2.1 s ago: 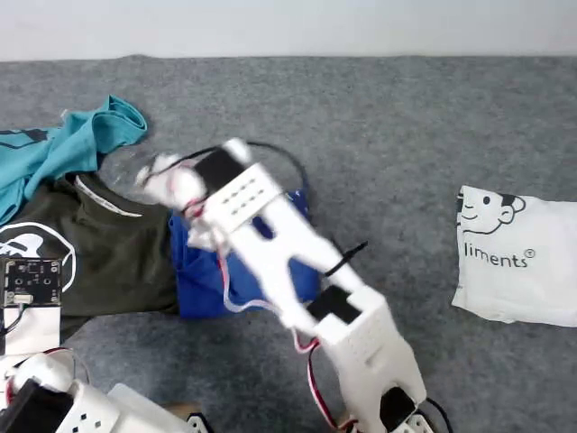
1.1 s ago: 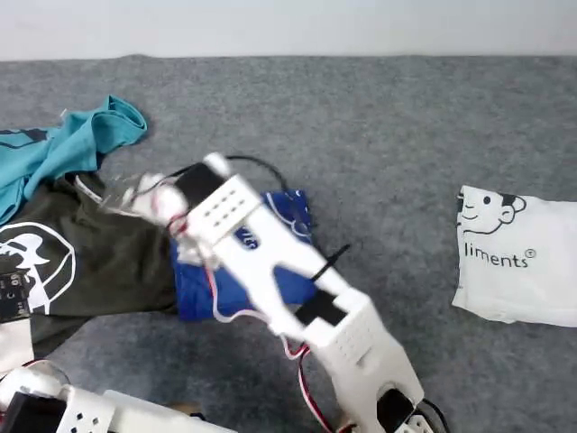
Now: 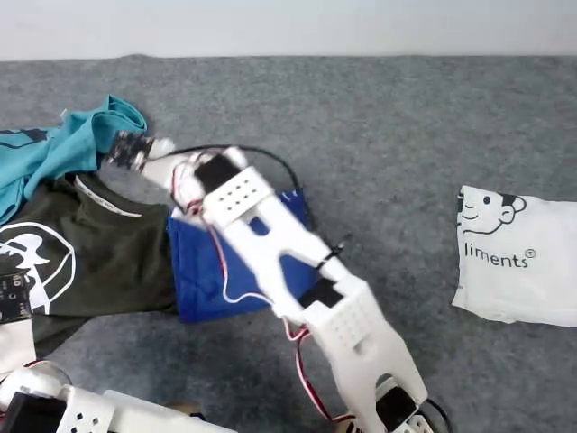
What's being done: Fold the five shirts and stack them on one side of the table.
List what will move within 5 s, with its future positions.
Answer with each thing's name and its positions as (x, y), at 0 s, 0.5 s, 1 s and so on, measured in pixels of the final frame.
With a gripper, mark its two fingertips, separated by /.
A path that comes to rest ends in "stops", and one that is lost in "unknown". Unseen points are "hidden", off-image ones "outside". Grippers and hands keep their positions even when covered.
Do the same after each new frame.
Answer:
blue folded shirt: (243, 253) (243, 253) (243, 253) (244, 253) (248, 257) (263, 259) (315, 246) (338, 226) stops
right gripper: (191, 216)/(197, 208) (235, 224)/(247, 212) (257, 238)/(280, 223) (268, 259)/(297, 252) (273, 263)/(293, 258) (292, 258)/(303, 253) (353, 215)/(359, 208) (372, 192)/(380, 183) (375, 188)/(395, 176) (369, 198)/(400, 196) (346, 207)/(379, 212)

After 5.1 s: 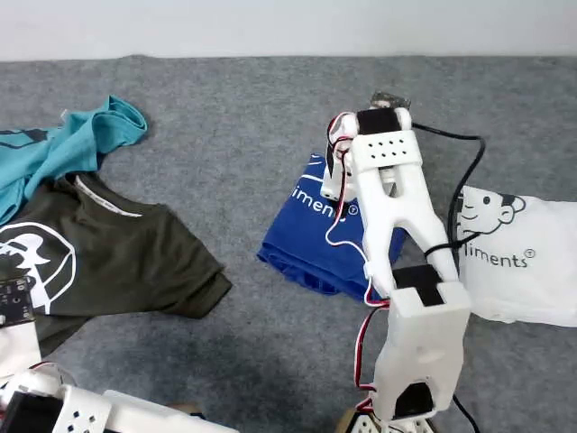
blue folded shirt: (338, 229) (338, 229) (340, 228) (344, 227) (357, 229) (453, 204) (500, 215) (514, 232) (521, 235) (522, 239) (521, 240)
right gripper: (341, 209)/(373, 215) (335, 226)/(364, 231) (347, 224)/(366, 228) (362, 222)/(372, 224) (373, 209)/(382, 210) (456, 182)/(465, 183) (505, 196)/(514, 196) (525, 213)/(534, 212) (537, 217)/(550, 214) (542, 215)/(563, 207) (522, 229)/(542, 224)

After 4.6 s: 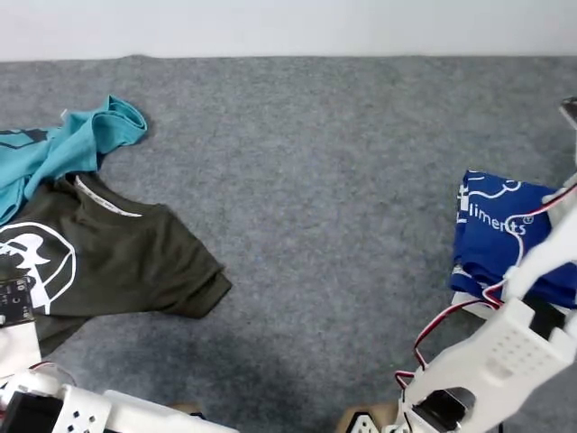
blue folded shirt: (522, 240) (521, 240) (520, 241) (519, 241) (518, 244) (521, 252) stops
left gripper: (56, 368)/(47, 368) (56, 368)/(47, 368) (56, 368)/(47, 368) (56, 368)/(47, 368) (56, 368)/(47, 368) (57, 368)/(48, 368) (59, 367)/(50, 367) (81, 354)/(68, 351) (129, 322)/(108, 313) (177, 290)/(148, 274) (199, 284)/(178, 270)
right gripper: (543, 215)/(566, 206) (517, 233)/(536, 229) (491, 251)/(505, 251) (495, 265)/(505, 267) (534, 271)/(545, 270) (539, 268)/(550, 266) (520, 253)/(530, 251) (503, 249)/(513, 248) (491, 264)/(500, 263) (478, 278)/(487, 278) (478, 278)/(487, 278)

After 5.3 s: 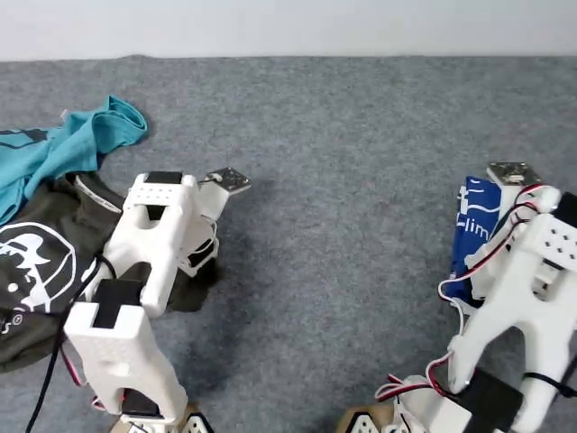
dark olive shirt: (83, 265) (85, 256) (159, 211) (275, 194) (242, 229) (245, 236) (245, 239) (245, 239) (245, 238) (253, 229) (267, 235)
left gripper: (204, 280)/(196, 273) (210, 197)/(202, 191) (292, 81)/(283, 76) (274, 74)/(265, 69) (155, 177)/(147, 173) (130, 233)/(122, 229) (138, 248)/(130, 244) (140, 251)/(132, 247) (138, 249)/(128, 244) (134, 230)/(106, 219) (96, 250)/(63, 239)
right gripper: (478, 278)/(487, 278) (478, 278)/(487, 278) (486, 281)/(495, 281) (480, 278)/(489, 278) (391, 269)/(411, 258) (344, 256)/(368, 240) (308, 244)/(333, 226) (307, 246)/(323, 231) (313, 238)/(321, 230) (345, 203)/(353, 197) (386, 182)/(393, 177)

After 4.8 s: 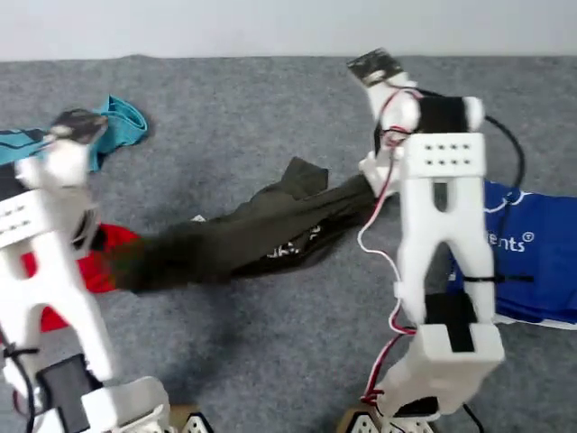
dark olive shirt: (252, 231) (288, 240) (288, 240) (288, 240) (288, 240) (289, 239) (290, 238) (290, 236) (289, 232) (307, 202) (275, 176)
left gripper: (101, 242)/(68, 231) (88, 263)/(56, 251) (153, 290)/(126, 270) (218, 318)/(197, 289) (230, 327)/(213, 298) (232, 322)/(217, 295) (239, 302)/(222, 277) (240, 282)/(228, 266) (222, 250)/(215, 243) (168, 152)/(159, 145) (50, 51)/(39, 45)
right gripper: (373, 186)/(380, 180) (404, 177)/(411, 171) (402, 177)/(409, 171) (400, 177)/(407, 171) (399, 177)/(407, 171) (399, 177)/(407, 171) (399, 177)/(407, 171) (399, 177)/(407, 171) (401, 175)/(408, 170) (453, 152)/(461, 146) (511, 113)/(522, 109)

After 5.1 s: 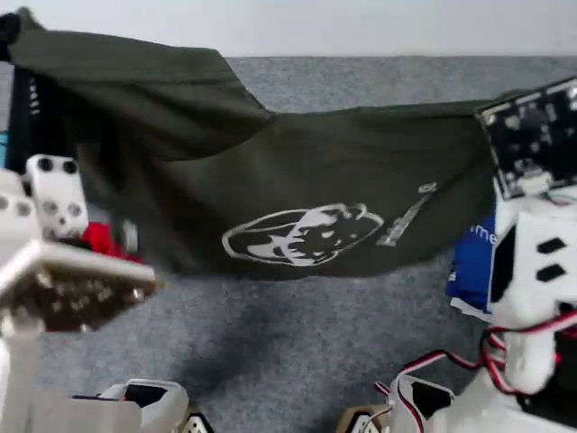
dark olive shirt: (266, 171) (266, 223) (269, 273) (270, 259) (277, 233) (282, 213) (277, 183) (279, 217) (285, 250) (287, 258) (287, 261)
left gripper: (23, 31)/(11, 25) outside outside (11, 83)/(2, 79) (71, 75)/(62, 71) (119, 49)/(110, 44) (117, 17)/(108, 12) (150, 112)/(144, 105) (175, 221)/(172, 212) (185, 274)/(181, 259) (193, 315)/(186, 291)
right gripper: (523, 105)/(534, 101) (551, 142)/(562, 144) (564, 178)/(574, 182) (524, 179)/(535, 179) (475, 143)/(486, 140) (450, 89)/(461, 85) (437, 48)/(448, 43) (419, 102)/(427, 96) (416, 176)/(423, 170) (417, 211)/(427, 198) (418, 235)/(432, 216)

